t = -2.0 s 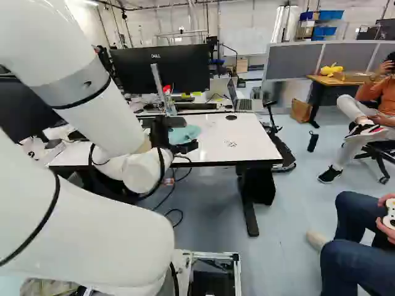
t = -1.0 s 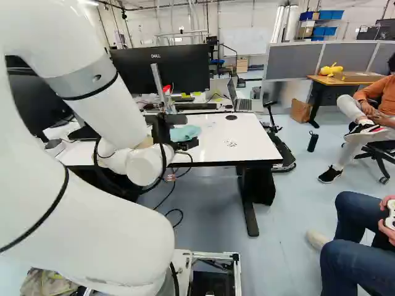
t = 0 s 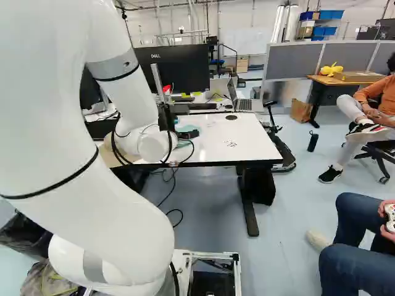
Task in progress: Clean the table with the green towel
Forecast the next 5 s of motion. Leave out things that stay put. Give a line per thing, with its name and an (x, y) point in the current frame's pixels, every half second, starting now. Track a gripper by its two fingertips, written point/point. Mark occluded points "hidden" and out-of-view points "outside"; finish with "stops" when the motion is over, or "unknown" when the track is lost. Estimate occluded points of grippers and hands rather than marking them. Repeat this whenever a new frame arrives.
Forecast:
green towel: (181, 136) (181, 136) (181, 136) (181, 136) (181, 136) (180, 136) (178, 135) (177, 134) (182, 131) (187, 128) (191, 126)
black robot gripper: (168, 136)/(186, 136) (169, 134)/(186, 134) (169, 134)/(185, 134) (170, 135)/(184, 135) (172, 136)/(181, 136) (174, 136)/(178, 136) (173, 135)/(177, 135) (173, 133)/(176, 133) (178, 130)/(181, 130) (183, 126)/(186, 126) (188, 124)/(191, 124)

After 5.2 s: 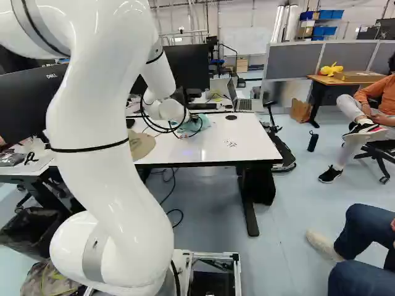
green towel: (193, 125) (196, 123) (196, 125) (196, 126) (196, 126) (196, 126) (199, 125) (203, 124) (208, 123) (211, 123) (208, 125)
black robot gripper: (189, 123)/(193, 123) (193, 121)/(196, 121) (193, 123)/(196, 123) (193, 125)/(196, 125) (193, 125)/(196, 125) (193, 125)/(196, 125) (197, 123)/(200, 123) (200, 122)/(204, 122) (205, 121)/(208, 121) (208, 122)/(212, 122) (204, 123)/(208, 123)

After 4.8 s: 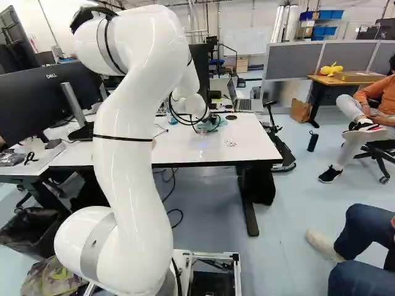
green towel: (210, 125) (203, 125) (202, 123) (209, 122) (215, 123) (209, 125) (203, 124) (203, 123) (203, 123) (198, 126) (194, 130)
black robot gripper: (207, 123)/(210, 123) (200, 123)/(203, 123) (199, 121)/(202, 121) (207, 120)/(210, 120) (212, 121)/(215, 121) (206, 123)/(209, 123) (200, 123)/(203, 123) (200, 121)/(203, 121) (201, 121)/(204, 121) (198, 125)/(201, 124) (195, 129)/(198, 128)

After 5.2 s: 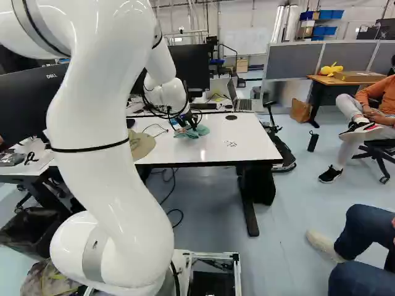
green towel: (192, 131) (195, 129) (201, 122) (204, 119) (204, 120) (205, 122) (205, 122) (205, 122) (206, 121) (210, 120) (213, 121)
black robot gripper: (193, 130)/(196, 129) (196, 128)/(199, 126) (201, 120)/(205, 119) (204, 116)/(207, 116) (204, 118)/(207, 117) (204, 120)/(207, 119) (204, 120)/(207, 120) (204, 120)/(207, 120) (206, 120)/(209, 119) (210, 119)/(214, 118) (213, 120)/(216, 119)

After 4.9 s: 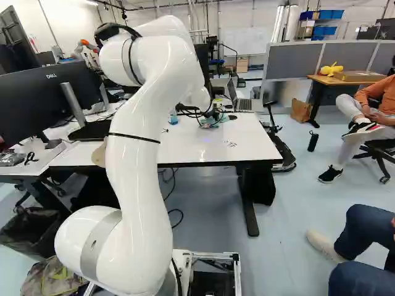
green towel: (214, 120) (209, 124) (205, 123) (208, 120) (215, 120) (214, 123) (212, 123) (208, 123) (205, 122) (199, 127) (193, 133)
black robot gripper: (214, 119)/(217, 118) (209, 123)/(212, 122) (204, 121)/(207, 120) (209, 118)/(212, 117) (215, 118)/(218, 118) (214, 121)/(217, 121) (212, 121)/(215, 121) (208, 121)/(211, 120) (205, 120)/(208, 119) (200, 126)/(203, 125) (194, 131)/(197, 130)

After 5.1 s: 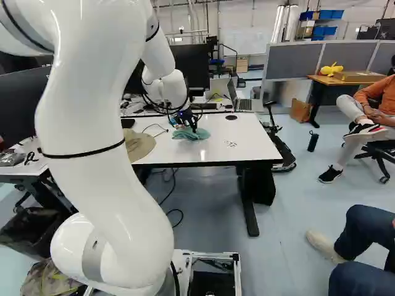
green towel: (191, 134) (194, 136) (199, 137) (204, 138) (207, 139) (210, 142) (210, 144) (211, 144) (214, 144) (219, 143) (224, 142)
black robot gripper: (193, 133)/(196, 131) (196, 134)/(199, 133) (200, 135)/(203, 134) (206, 136)/(209, 135) (209, 138)/(212, 136) (211, 140)/(215, 139) (211, 143)/(214, 142) (213, 144)/(216, 143) (216, 143)/(219, 142) (221, 142)/(224, 141) (226, 141)/(230, 140)

